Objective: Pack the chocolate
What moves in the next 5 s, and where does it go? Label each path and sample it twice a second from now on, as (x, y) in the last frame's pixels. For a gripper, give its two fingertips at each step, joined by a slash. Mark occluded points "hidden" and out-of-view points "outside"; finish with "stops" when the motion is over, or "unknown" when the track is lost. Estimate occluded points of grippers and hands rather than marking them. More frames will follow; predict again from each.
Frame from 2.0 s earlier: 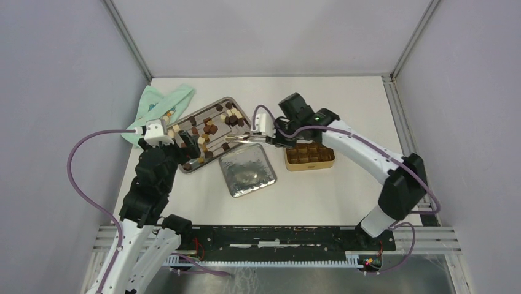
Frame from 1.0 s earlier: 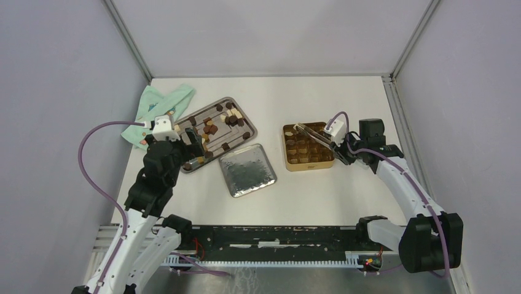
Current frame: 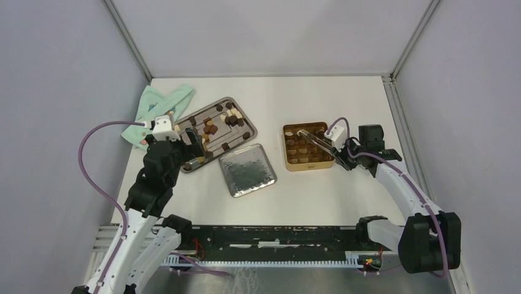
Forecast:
metal tongs with white handle: (329, 148) (329, 148) (328, 149) (325, 150) (291, 141) (256, 130) (248, 133) stops
robot's right gripper: (336, 161)/(340, 156) (337, 161)/(341, 156) (337, 161)/(341, 156) (329, 162)/(333, 156) (293, 150)/(294, 143) (262, 138)/(264, 131) (253, 139)/(255, 131) (250, 138)/(253, 129) (253, 133)/(255, 126) (257, 128)/(256, 115) (254, 124)/(253, 118)

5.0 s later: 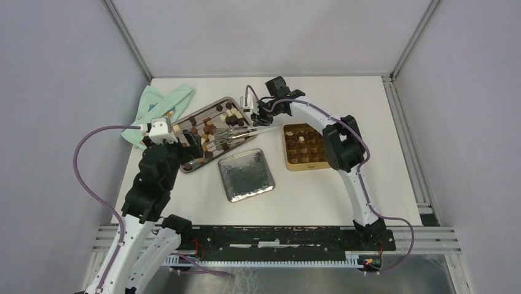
metal tongs with white handle: (247, 134) (247, 134) (247, 134) (244, 127) (262, 105) (278, 123) (284, 134) (284, 136) (285, 138) (285, 140) (281, 141)
robot's left gripper: (174, 140)/(199, 136) (174, 140)/(199, 136) (174, 140)/(199, 136) (175, 140)/(200, 136) (199, 130)/(218, 140) (224, 138)/(226, 147) (271, 145)/(280, 151) (280, 133)/(290, 136) (292, 132)/(292, 132) (295, 145)/(295, 145) (290, 141)/(290, 141)
robot's right gripper: (254, 125)/(253, 119) (254, 126)/(253, 121) (253, 127)/(253, 126) (251, 122)/(251, 122) (270, 108)/(270, 108) (291, 137)/(291, 137) (290, 143)/(290, 143) (290, 143)/(290, 143) (289, 144)/(289, 144) (289, 149)/(289, 149) (291, 146)/(292, 145)

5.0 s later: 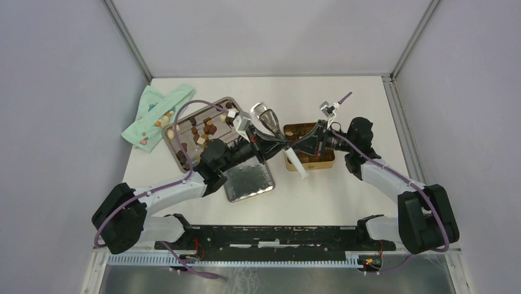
metal tongs with white handle: (281, 141) (270, 136) (275, 136) (282, 140) (283, 144) stops
robot's left gripper: (289, 141)/(289, 141) (276, 137)/(276, 137) (280, 139)/(280, 139) (285, 142)/(285, 142) (287, 143)/(287, 143) (286, 142)/(286, 142) (284, 143)/(284, 143) (282, 142)/(282, 142) (277, 135)/(280, 142) (256, 148)/(262, 155) (232, 158)/(244, 164)
robot's right gripper: (292, 145)/(292, 144) (294, 152)/(295, 136) (283, 167)/(282, 151) (284, 164)/(282, 150) (283, 161)/(282, 151) (283, 160)/(282, 152) (282, 161)/(282, 153) (282, 161)/(281, 154) (282, 162)/(281, 157) (284, 158)/(284, 154) (287, 153)/(287, 149)

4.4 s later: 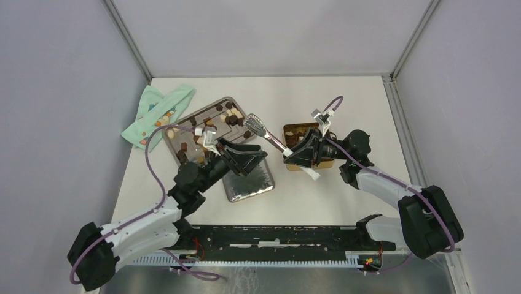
robot's left gripper: (260, 146)/(266, 152) (231, 158)/(242, 163) (257, 154)/(269, 160) (272, 136)/(281, 141) (278, 135)/(279, 136) (278, 135)/(279, 135) (277, 133)/(280, 136) (273, 135)/(279, 138) (260, 144)/(269, 150) (219, 152)/(235, 156) (203, 146)/(227, 147)
robot's right gripper: (284, 159)/(283, 155) (287, 153)/(287, 150) (287, 153)/(287, 149) (284, 157)/(284, 153) (284, 157)/(283, 155) (283, 160)/(283, 155) (283, 160)/(282, 158) (282, 161)/(282, 159) (283, 163)/(282, 158) (285, 159)/(285, 154) (289, 148)/(290, 145)

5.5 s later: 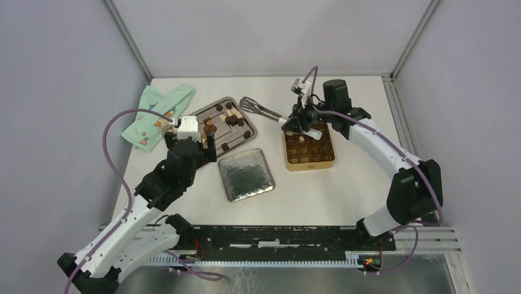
metal tongs with white handle: (281, 119) (260, 116) (256, 123) (249, 128) (244, 129) (242, 129) (240, 129) (262, 125) (324, 135) (335, 137) (338, 138)
brown chocolate piece: (213, 129) (213, 129) (213, 129) (213, 129) (213, 129) (213, 129) (213, 129) (226, 118) (292, 116) (304, 116) (308, 116)
robot's left gripper: (185, 142)/(211, 142) (178, 142)/(204, 140) (178, 142)/(204, 140) (178, 142)/(204, 140) (178, 140)/(204, 139) (179, 140)/(204, 139) (178, 140)/(204, 139) (183, 140)/(209, 140) (244, 152)/(260, 152) (277, 140)/(287, 139) (280, 139)/(287, 138)
robot's right gripper: (282, 128)/(284, 123) (263, 124)/(265, 118) (259, 128)/(261, 122) (248, 135)/(250, 128) (247, 138)/(250, 130) (245, 138)/(248, 130) (244, 136)/(246, 130) (265, 130)/(268, 124) (326, 142)/(330, 136) (335, 146)/(340, 141) (335, 146)/(341, 141)

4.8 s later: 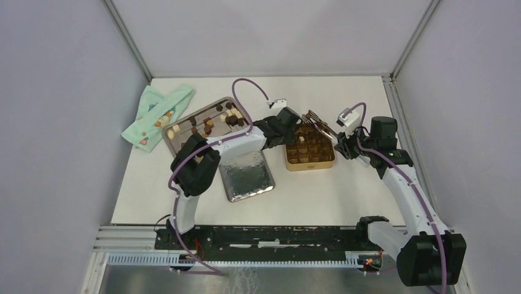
metal tongs with white handle: (339, 138) (337, 138) (342, 135) (343, 135) (341, 138) (339, 141) (339, 152) (339, 156) stops
gold chocolate box: (309, 146) (305, 148) (300, 150) stops
white chocolate piece: (301, 139) (298, 140) hidden hidden hidden (293, 145) stops
brown chocolate piece: (309, 116) (308, 116) (316, 109) (318, 109) (314, 115) (310, 120) (307, 134) (306, 140) stops
robot's left gripper: (280, 138)/(290, 137) (282, 140)/(282, 140) (276, 140)/(276, 140) (273, 143)/(273, 143) (277, 143)/(277, 143) (271, 142)/(286, 140) (248, 77)/(268, 66) (219, 76)/(234, 62) (212, 80)/(227, 67) (219, 81)/(234, 70) (221, 81)/(237, 69)
robot's right gripper: (335, 146)/(341, 141) (335, 146)/(341, 141) (342, 141)/(348, 137) (344, 139)/(351, 134) (345, 139)/(351, 134) (340, 148)/(346, 142) (341, 161)/(345, 155) (340, 164)/(345, 159) stops

